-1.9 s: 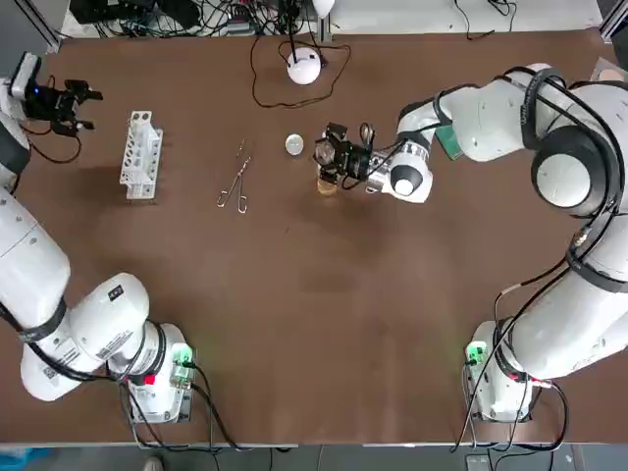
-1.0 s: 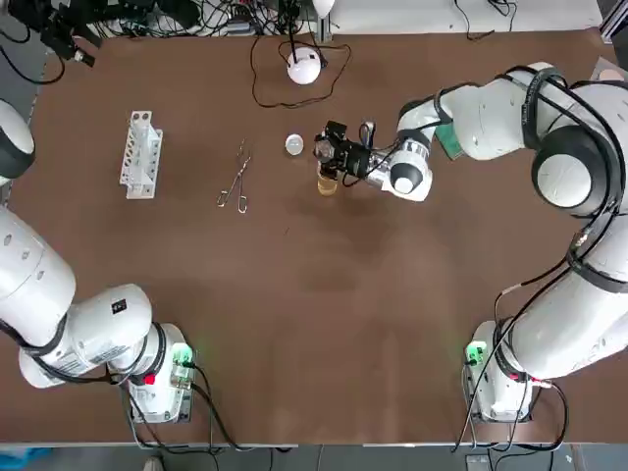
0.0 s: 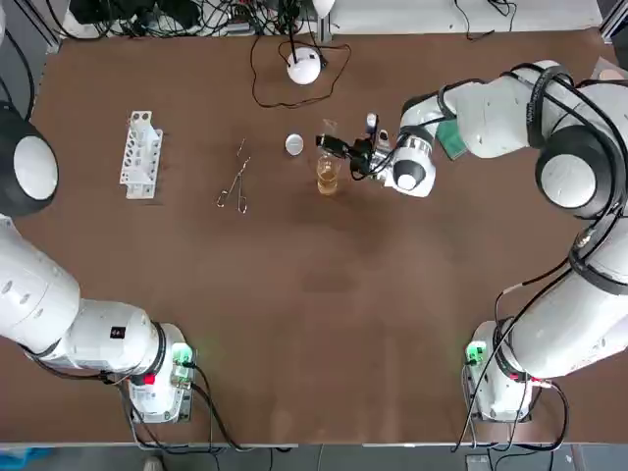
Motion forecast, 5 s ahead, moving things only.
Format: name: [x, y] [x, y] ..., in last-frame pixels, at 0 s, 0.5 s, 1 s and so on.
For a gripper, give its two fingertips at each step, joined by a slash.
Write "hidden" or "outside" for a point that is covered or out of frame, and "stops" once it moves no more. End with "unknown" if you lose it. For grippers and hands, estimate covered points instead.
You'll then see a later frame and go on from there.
clear glass beaker: [327, 138] [334, 137] [354, 136] [387, 142] [433, 157] [459, 173] [465, 179] [471, 185] [473, 188] stops
right gripper: [318, 139]/[317, 143] [327, 138]/[324, 146] [345, 135]/[341, 148] [379, 138]/[375, 154] [425, 154]/[421, 171] [451, 170]/[447, 186] [456, 175]/[453, 191] [461, 180]/[460, 197] [463, 182]/[462, 200] stops

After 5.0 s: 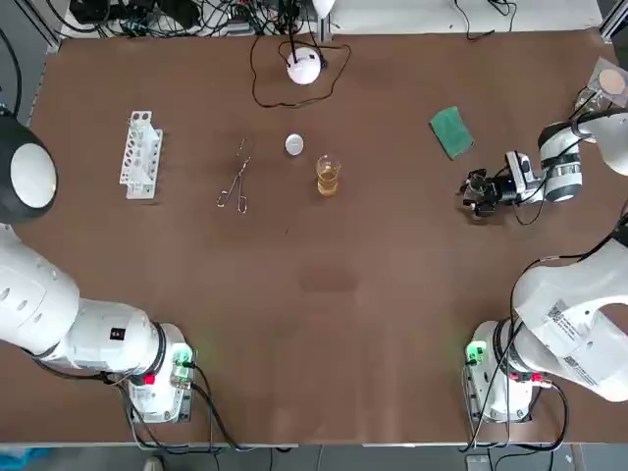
right gripper: [464, 184]/[463, 203] [462, 183]/[464, 206] [460, 181]/[465, 209] [462, 179]/[468, 208] [464, 177]/[471, 206] [466, 175]/[474, 205] [470, 165]/[480, 195] [473, 135]/[482, 159] [475, 100]/[484, 117] [472, 69]/[478, 78] [470, 47]/[479, 54]

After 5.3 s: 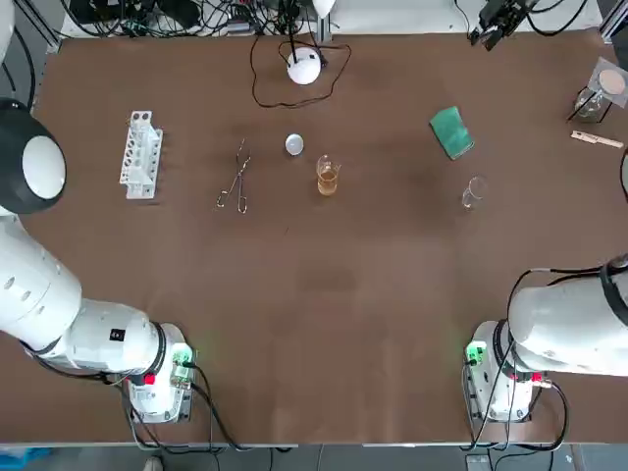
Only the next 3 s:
right gripper: [471, 42]/[488, 50] [465, 32]/[490, 38] [483, 22]/[515, 26] [502, 11]/[539, 14] [518, 4]/[560, 7] [527, 14]/[566, 16] [531, 17]/[570, 19]

